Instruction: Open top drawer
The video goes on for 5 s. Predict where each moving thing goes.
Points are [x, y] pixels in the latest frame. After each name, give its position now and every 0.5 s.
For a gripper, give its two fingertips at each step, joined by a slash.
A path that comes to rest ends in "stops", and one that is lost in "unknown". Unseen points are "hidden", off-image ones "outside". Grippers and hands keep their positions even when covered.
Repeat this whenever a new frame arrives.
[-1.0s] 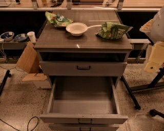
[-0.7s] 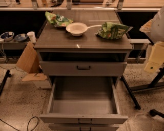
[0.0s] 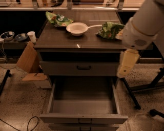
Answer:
robot gripper with yellow fingers: [120, 77]/[120, 69] [102, 77]/[100, 69] [87, 77]/[84, 69] [78, 81]/[76, 73] [75, 85]/[73, 76] [73, 87]/[71, 78] [71, 86]/[69, 77] [69, 83]/[68, 74] [67, 80]/[66, 72] [65, 80]/[64, 72] [64, 81]/[63, 73]

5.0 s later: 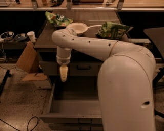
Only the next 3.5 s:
gray drawer with black handle: [83, 65] [83, 65] [83, 66] [83, 68] [83, 71] [83, 74] [83, 81] [83, 81]
robot gripper with yellow fingers: [64, 81]/[63, 73] [64, 83]/[63, 74] [64, 85]/[63, 75] [65, 87]/[64, 77] [67, 90]/[65, 81] [69, 95]/[66, 85] [74, 103]/[69, 92] [74, 100]/[69, 89]

